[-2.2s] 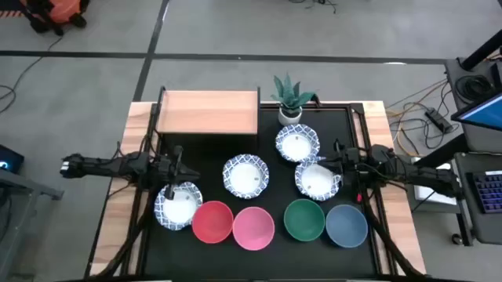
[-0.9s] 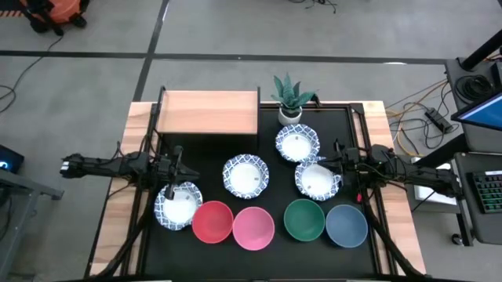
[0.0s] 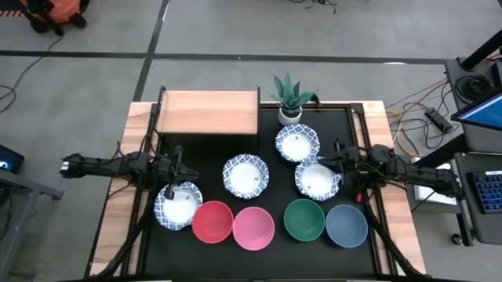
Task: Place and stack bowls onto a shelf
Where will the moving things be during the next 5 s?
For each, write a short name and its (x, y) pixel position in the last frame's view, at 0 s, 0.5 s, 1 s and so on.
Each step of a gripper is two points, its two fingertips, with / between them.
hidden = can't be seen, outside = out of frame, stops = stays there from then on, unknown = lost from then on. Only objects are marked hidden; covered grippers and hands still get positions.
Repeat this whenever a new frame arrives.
green bowl: (304, 220) (304, 220) (304, 220) (304, 220) (304, 220) (304, 220) (304, 220) (304, 220) (304, 220) (304, 220) (283, 206)
left gripper: (199, 176)/(199, 174) (192, 161)/(192, 159) (184, 146)/(184, 143) (185, 143)/(185, 140) (185, 140)/(184, 137) (177, 134)/(176, 131) (180, 134)/(179, 131) stops
right gripper: (317, 161)/(317, 163) (322, 154)/(322, 157) (328, 148)/(328, 150) (304, 154)/(305, 157) (278, 170)/(279, 172) (260, 200)/(264, 204) (268, 210)/(277, 214) (278, 218)/(292, 217) (282, 218)/(290, 217) (283, 214)/(287, 214) (271, 192)/(274, 193)

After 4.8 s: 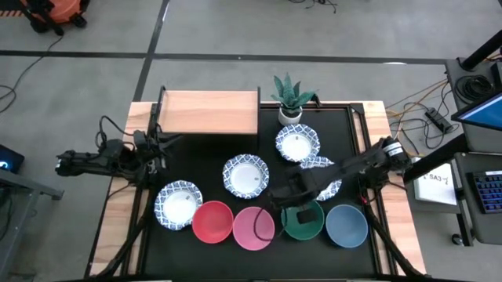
green bowl: (303, 219) (254, 187) (241, 99) stops
left gripper: (184, 136)/(183, 134) (181, 135)/(180, 132) (176, 132)/(175, 129) (173, 131)/(172, 128) (173, 131)/(172, 128) (173, 131)/(172, 128) (173, 131)/(172, 128) (181, 136)/(180, 133) (194, 143)/(193, 141) (210, 159)/(210, 156) (222, 169)/(224, 162)
right gripper: (282, 211)/(285, 211) (255, 164)/(257, 168) (258, 95)/(259, 98) (254, 90)/(253, 93) (253, 92)/(252, 95) (253, 92)/(252, 96) (257, 89)/(251, 96) (264, 108)/(260, 117) (274, 142)/(275, 151) (280, 175)/(284, 184) (283, 193)/(291, 201)

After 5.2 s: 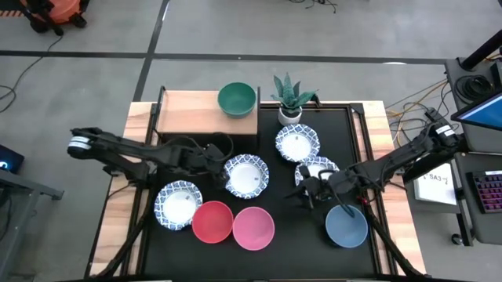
blue-and-white patterned dish: (246, 176) (247, 177) (248, 178) (249, 179) (250, 178) (246, 175) (215, 141) (178, 99) (183, 102) (188, 105) (191, 106)
left gripper: (225, 172)/(228, 161) (226, 174)/(230, 164) (228, 176)/(232, 167) (229, 178)/(235, 169) (232, 175)/(235, 171) (227, 169)/(230, 167) (195, 141)/(197, 138) (156, 107)/(158, 105) (163, 103)/(165, 101) (169, 99)/(171, 97) (174, 99)/(177, 96)

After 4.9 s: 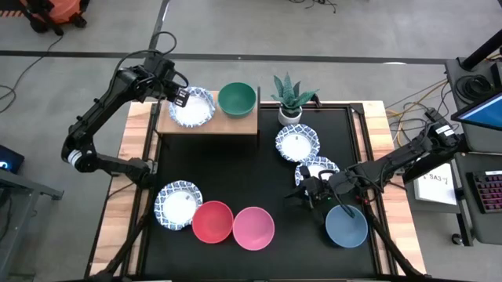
red bowl: (213, 222) (213, 222) (213, 222) (213, 222) (213, 222) (213, 222) (213, 222) (213, 222) (213, 222) (215, 205) (220, 165)
left gripper: (174, 96)/(177, 94) (175, 109)/(180, 103) (177, 122)/(183, 113) (180, 129)/(187, 118) (186, 141)/(193, 131) (193, 181)/(202, 171) (199, 212)/(209, 202) (205, 214)/(213, 200) (208, 209)/(211, 203) (208, 188)/(210, 184) (210, 149)/(212, 145)

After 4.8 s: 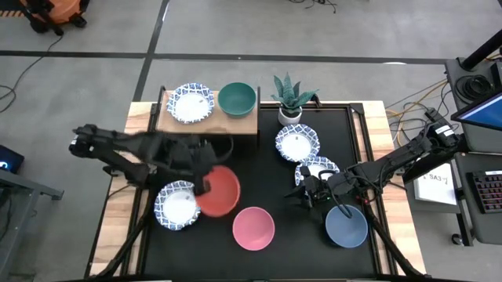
red bowl: (217, 191) (226, 126) (229, 99) (230, 92) (233, 94) stops
left gripper: (208, 174)/(210, 170) (213, 110)/(215, 107) (217, 85)/(220, 81) (219, 78)/(221, 74) (223, 81)/(226, 76) (222, 81)/(230, 70) (226, 76)/(237, 66) (225, 79)/(236, 70) (223, 84)/(234, 74) (221, 90)/(231, 79) (242, 99)/(254, 87)

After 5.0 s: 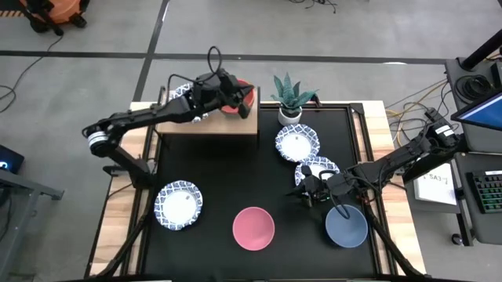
blue-and-white patterned dish: (178, 205) (178, 205) (178, 205) (178, 205) (178, 205) (178, 205) (178, 205) (178, 205) (183, 201) (198, 198) (214, 166)
left gripper: (242, 99)/(254, 87) (246, 104)/(256, 93) (246, 105)/(257, 94) (240, 121)/(250, 111) (219, 161)/(226, 153) (192, 201)/(202, 192) (189, 221)/(199, 215) (189, 218)/(198, 222) (192, 217)/(196, 220) (197, 216)/(200, 219) (202, 187)/(203, 190)

